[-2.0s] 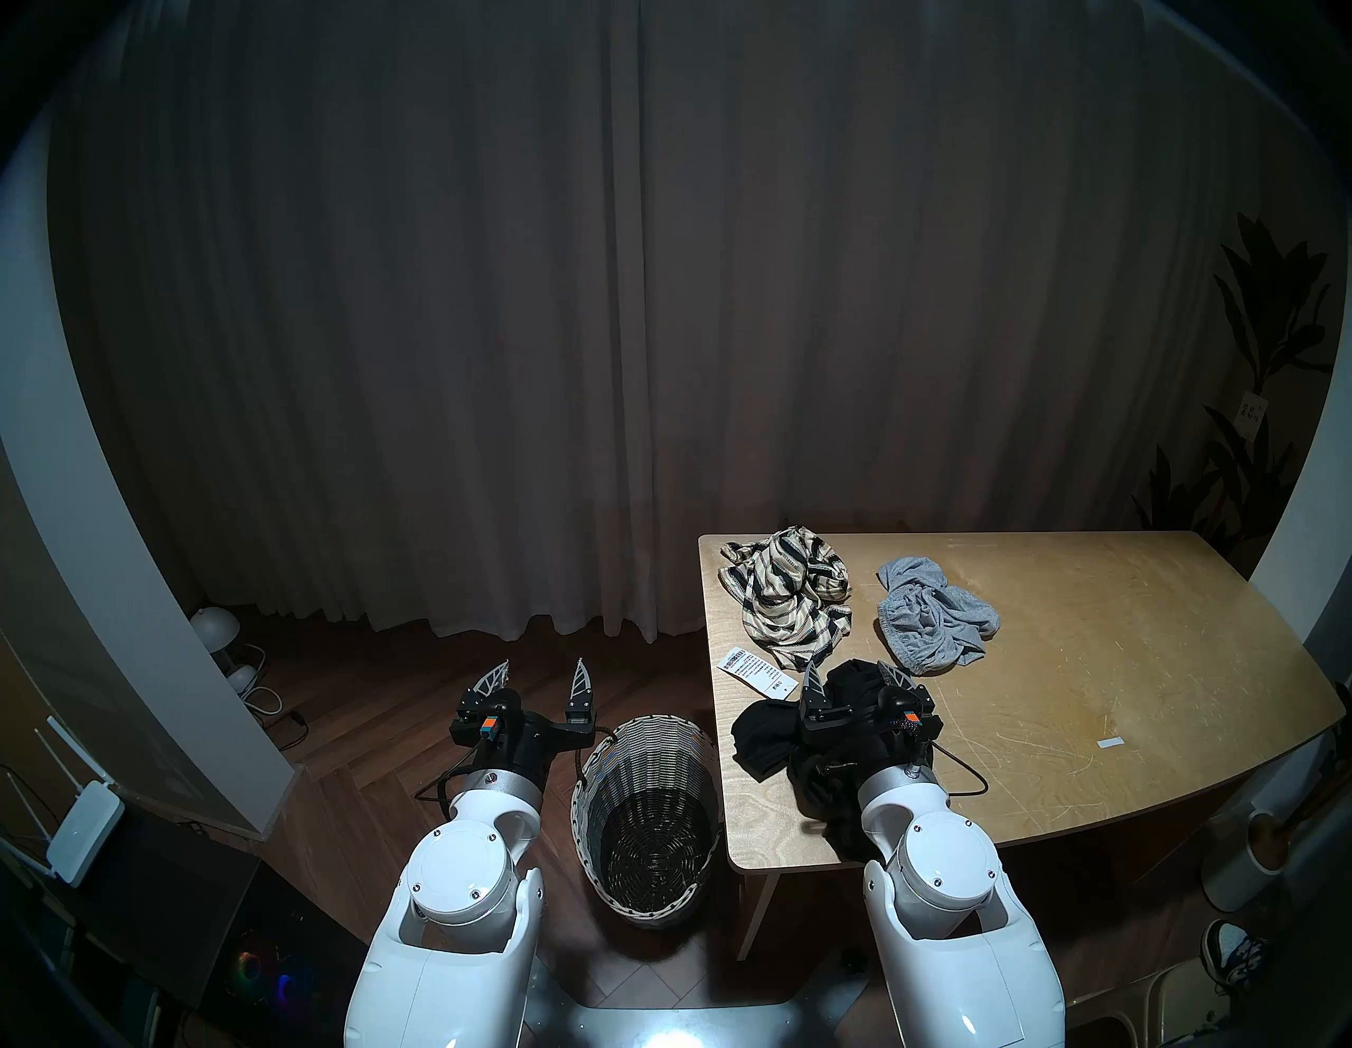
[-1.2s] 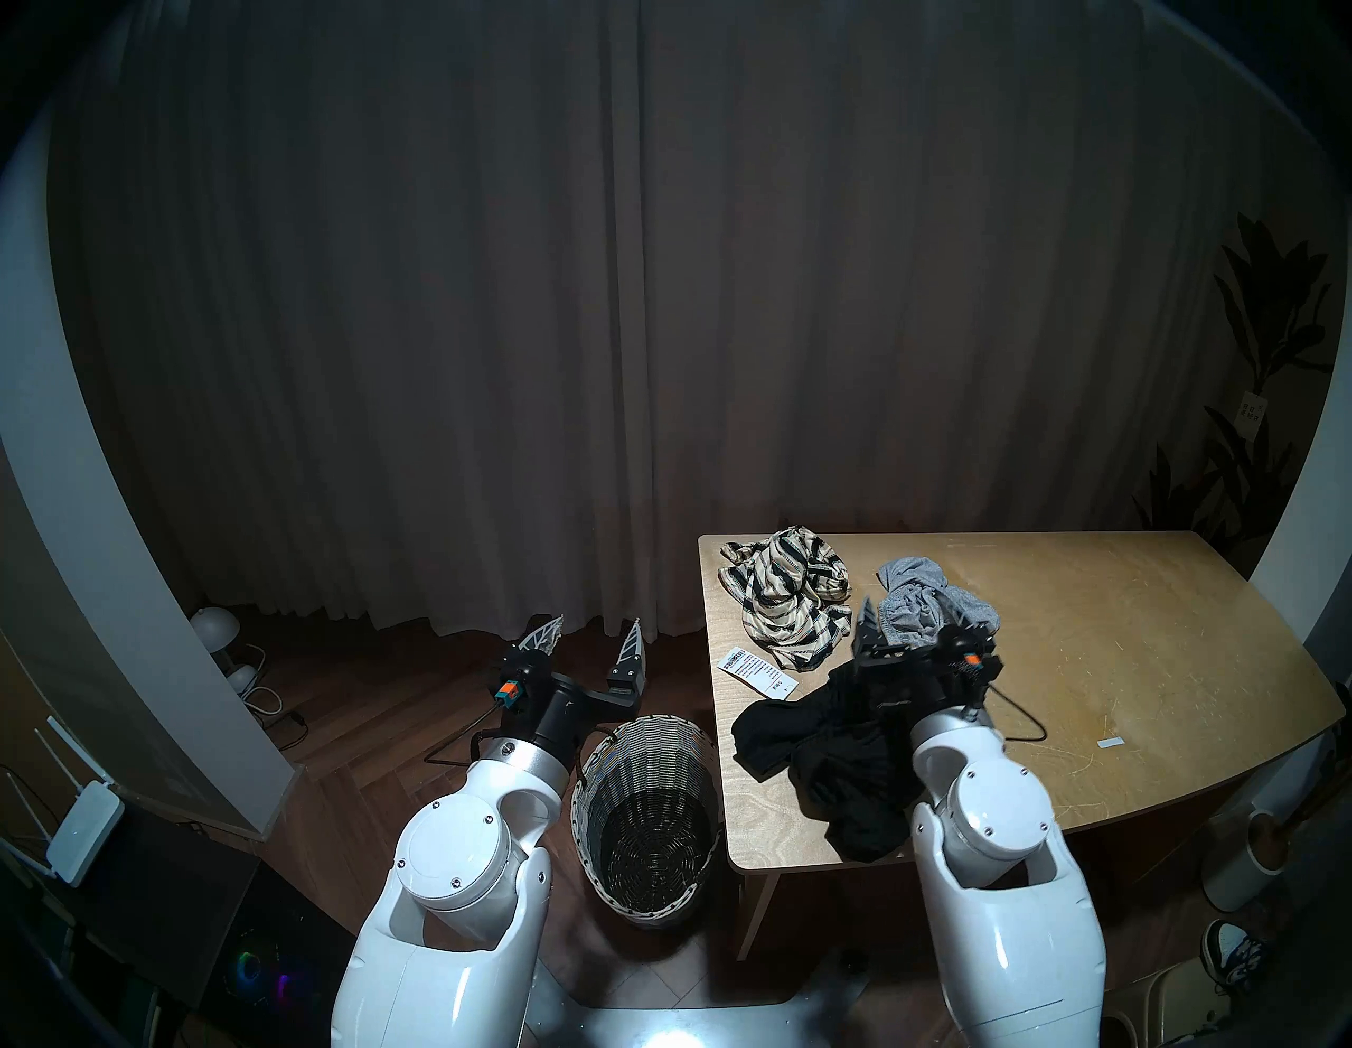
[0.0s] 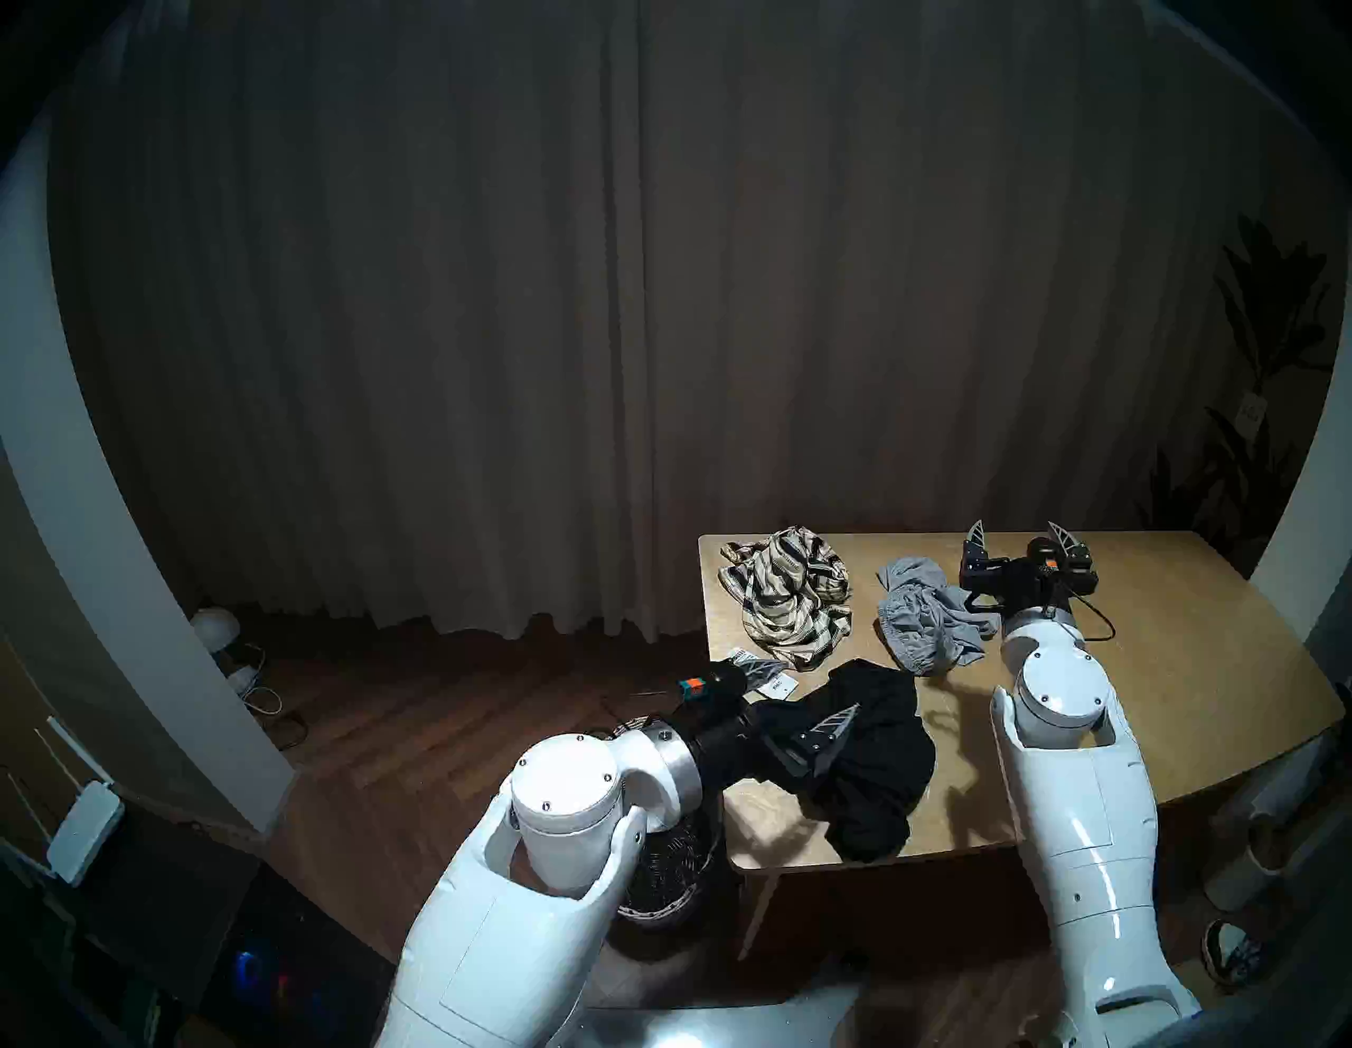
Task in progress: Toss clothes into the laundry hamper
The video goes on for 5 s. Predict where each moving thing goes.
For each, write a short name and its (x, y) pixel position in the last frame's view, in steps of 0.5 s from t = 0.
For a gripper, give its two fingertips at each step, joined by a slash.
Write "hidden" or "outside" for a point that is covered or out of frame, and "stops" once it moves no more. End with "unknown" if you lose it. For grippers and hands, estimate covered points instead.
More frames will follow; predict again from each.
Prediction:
black garment: (845, 756) (845, 756) (846, 750) (837, 735) (760, 596) (638, 543) (600, 622) (611, 676) (638, 708) (653, 849) (653, 849)
robot's left gripper: (792, 670)/(850, 711) (796, 701)/(846, 743) (808, 704)/(848, 755) (816, 694)/(818, 696) (737, 556)/(739, 557) (612, 502)/(613, 503) (581, 590)/(583, 591) (603, 650)/(605, 651) (624, 660)/(625, 660) (613, 647)/(657, 661) (581, 602)/(627, 610)
robot's right gripper: (1047, 524)/(982, 521) (1050, 506)/(984, 503) (1053, 499)/(988, 496) stops

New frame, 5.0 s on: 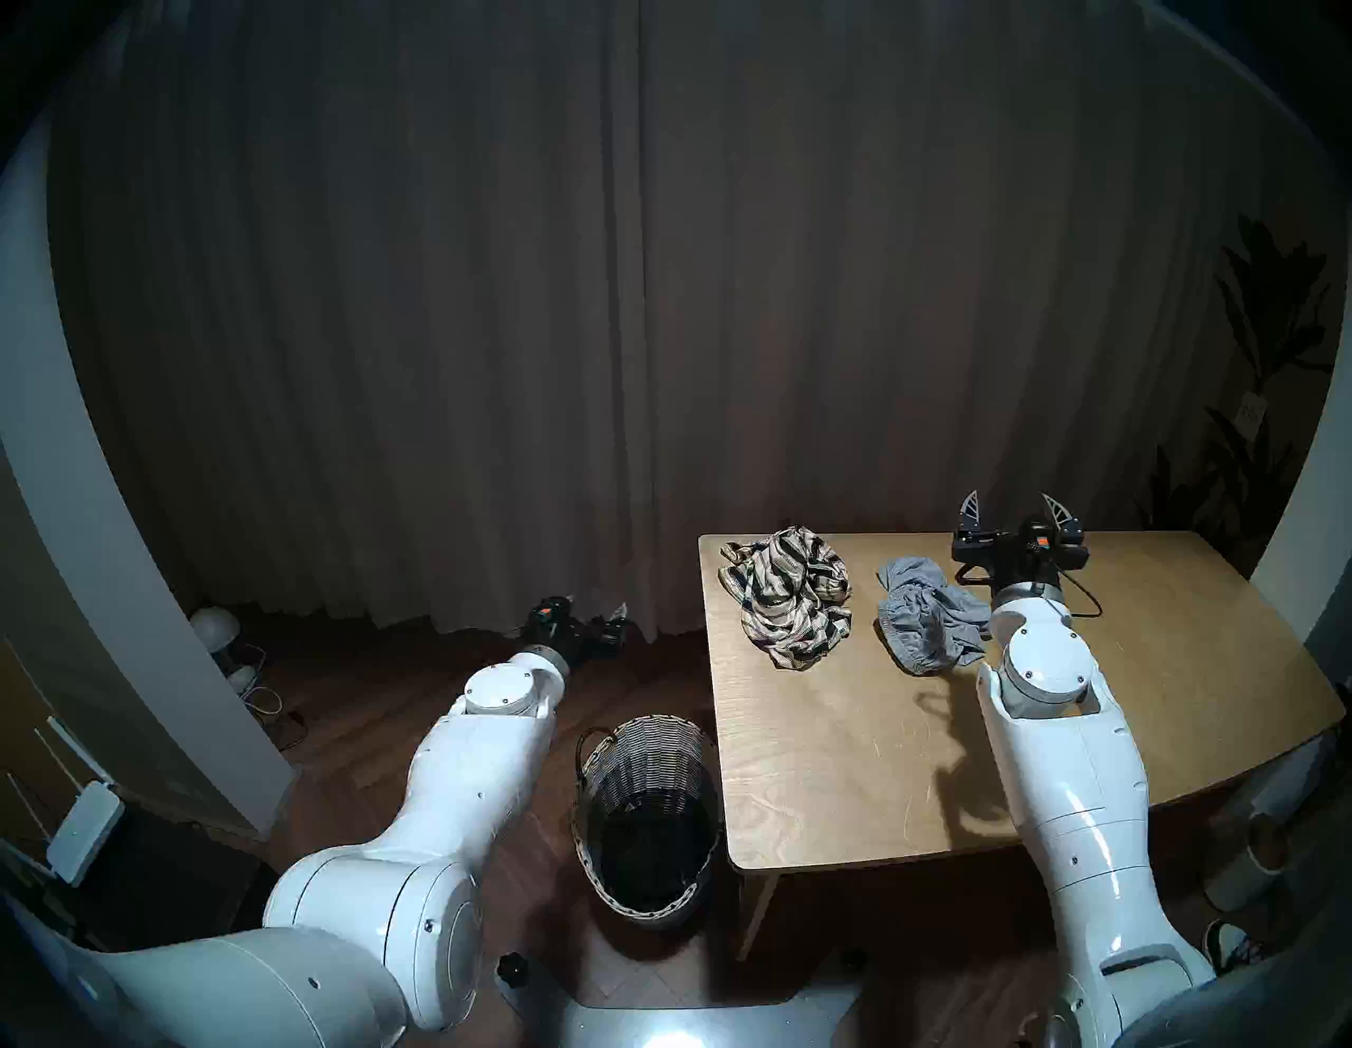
gray garment: (934, 617) (934, 617) (934, 617) (934, 617) (934, 617) (934, 617) (934, 617) (934, 617) (938, 608) (936, 587) (952, 483)
robot's left gripper: (581, 602)/(627, 610) (480, 590)/(530, 593) (429, 625)/(482, 625) (398, 636)/(453, 634) (391, 638)/(449, 634) (405, 642)/(464, 640) (418, 643)/(477, 643) (424, 641)/(485, 644) (429, 640)/(492, 642) (438, 635)/(502, 637) (449, 625)/(513, 629)
robot's right gripper: (1046, 495)/(981, 491) (899, 524)/(842, 526) (814, 556)/(761, 564) (812, 572)/(762, 581) (831, 560)/(782, 570) (942, 483)/(886, 483) (987, 571)/(931, 569) (980, 621)/(925, 619) (948, 623)/(940, 622) (947, 552)/(944, 551) (975, 435)/(972, 434)

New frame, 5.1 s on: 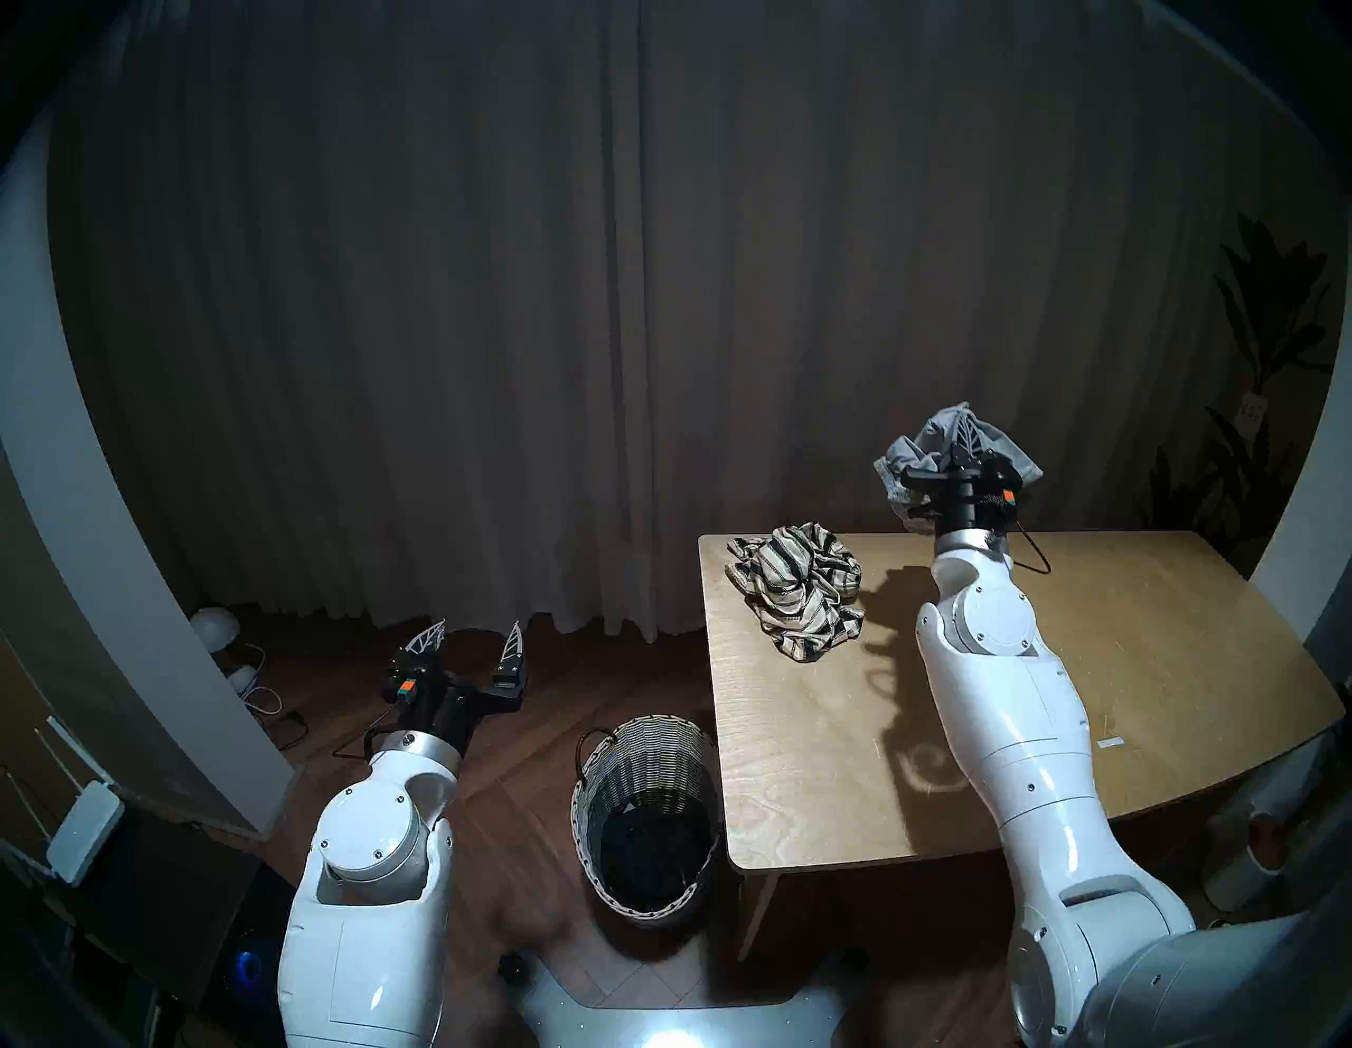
gray garment: (955, 463) (789, 420) (687, 515) (656, 658) (668, 690) (664, 699) (652, 713) (648, 760) (644, 807) (646, 834) (653, 847)
robot's left gripper: (449, 624)/(513, 628) (417, 639)/(483, 640) (367, 677)/(435, 670) (344, 694)/(411, 684) (347, 689)/(413, 679) (354, 682)/(418, 673) (348, 680)/(412, 671) (338, 678)/(402, 668) (323, 686)/(387, 675) (317, 688)/(381, 676) (345, 667)/(408, 657)
robot's right gripper: (960, 409)/(957, 408) (809, 316)/(806, 316) (646, 457)/(643, 458) (648, 612)/(645, 612) (666, 633)/(663, 633) (652, 631)/(649, 632) (651, 636)/(649, 638) (635, 636)/(632, 637) (625, 647)/(622, 649) (645, 614)/(595, 640) (744, 469)/(683, 475)

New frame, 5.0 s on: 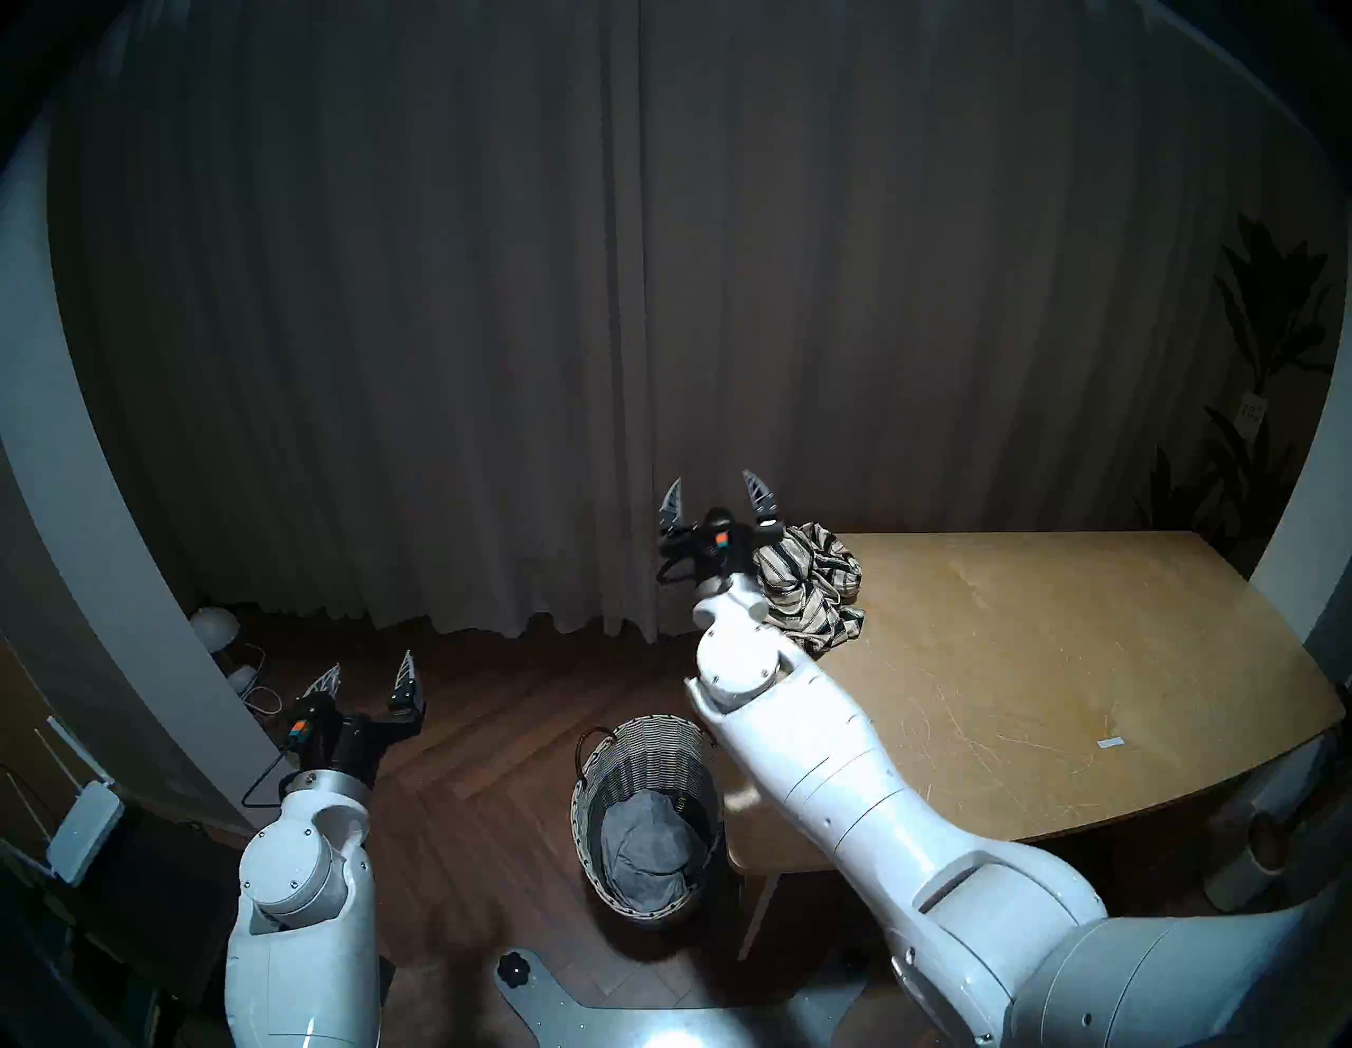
robot's left gripper: (345, 667)/(408, 657) (479, 586)/(541, 587) (600, 537)/(662, 552) (639, 527)/(698, 544) (677, 523)/(734, 541) (699, 484)/(757, 502) (723, 473)/(780, 492) (735, 465)/(790, 485) (738, 498)/(789, 520) (722, 561)/(769, 584) (744, 548)/(792, 571)
robot's right gripper: (744, 469)/(683, 475) (944, 444)/(881, 434) (1044, 540)/(984, 525) (1064, 595)/(1004, 580) (1079, 626)/(1019, 612) (1090, 629)/(1029, 615) (1091, 625)/(1030, 612) (1083, 602)/(1021, 594) (1096, 551)/(1031, 547) (1103, 526)/(1035, 527) (1104, 515)/(1034, 519)

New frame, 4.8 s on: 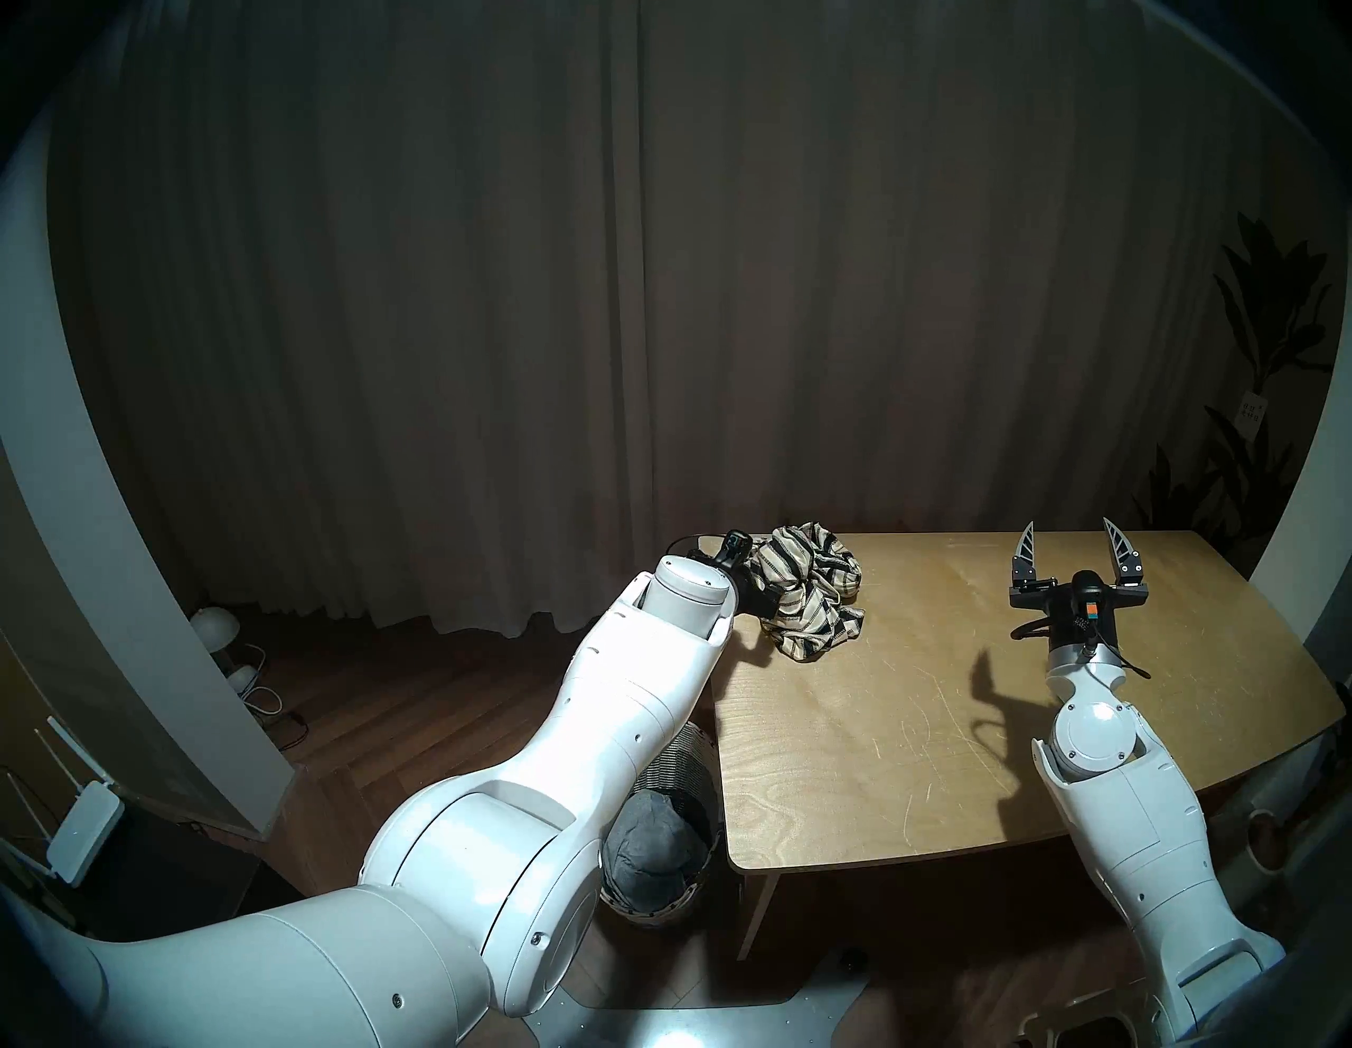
striped garment: (796, 589) (801, 589) (802, 589) (802, 588) (784, 563) (722, 503) (629, 445) (564, 460) (545, 520) (586, 593) (627, 657)
robot's left gripper: (725, 565)/(771, 588) (762, 546)/(811, 566) (756, 583)/(804, 601) (781, 582)/(783, 582) (760, 514)/(761, 514) (708, 389)/(709, 389) (588, 306)/(590, 306) (552, 279)/(553, 279) (497, 360)/(499, 360) (572, 475)/(574, 475) (610, 530)/(612, 531)
robot's right gripper: (1104, 520)/(1034, 523) (1102, 509)/(1031, 517) (1098, 512)/(1026, 524) (1092, 519)/(1022, 534) (1092, 517)/(1021, 536) (1092, 518)/(1021, 541) (1089, 526)/(1020, 550) (1091, 527)/(1023, 554) (1094, 530)/(1028, 559) (1092, 538)/(1030, 567) (1094, 543)/(1038, 571)

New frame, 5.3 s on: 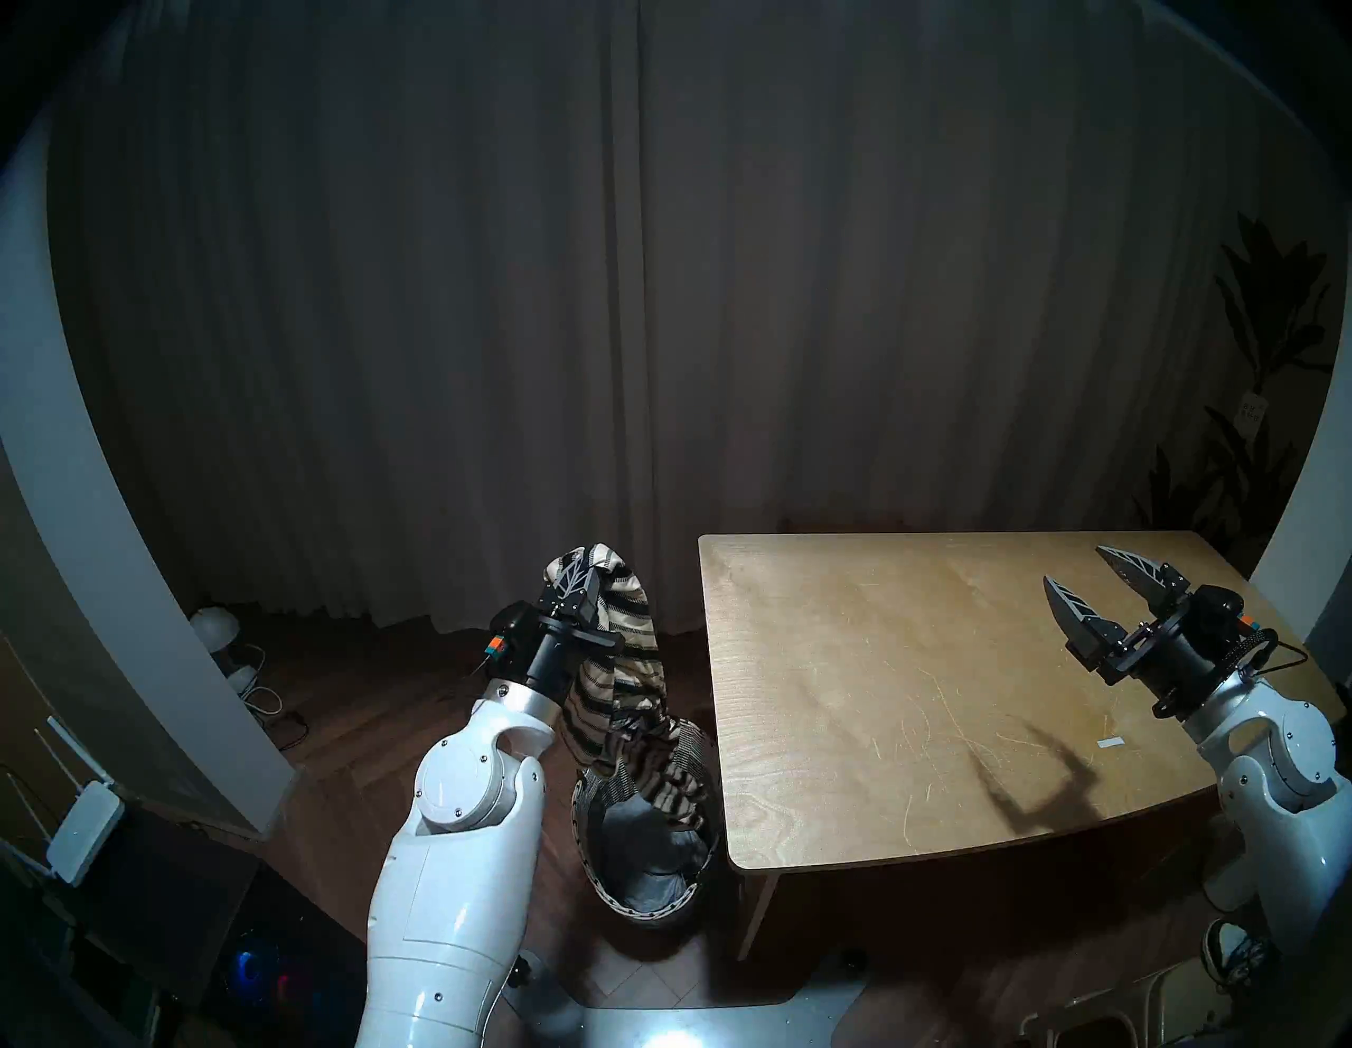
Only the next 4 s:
striped garment: (623, 682) (618, 703) (613, 723) (621, 744) (640, 778) (655, 849) stops
robot's left gripper: (594, 554)/(596, 555) (588, 606)/(589, 606) (573, 632)/(575, 632) (615, 673)/(616, 673) (624, 687)/(647, 690) (573, 661)/(620, 662) (496, 565)/(549, 564) (518, 553)/(575, 558) (526, 540)/(588, 549)
robot's right gripper: (1094, 550)/(1044, 578) (1093, 563)/(1049, 590) (1092, 563)/(1049, 591) (1094, 562)/(1051, 589) (1095, 561)/(1052, 588) (1095, 560)/(1052, 587) (1095, 560)/(1052, 586) (1079, 510)/(1035, 537) (1027, 480)/(981, 506)

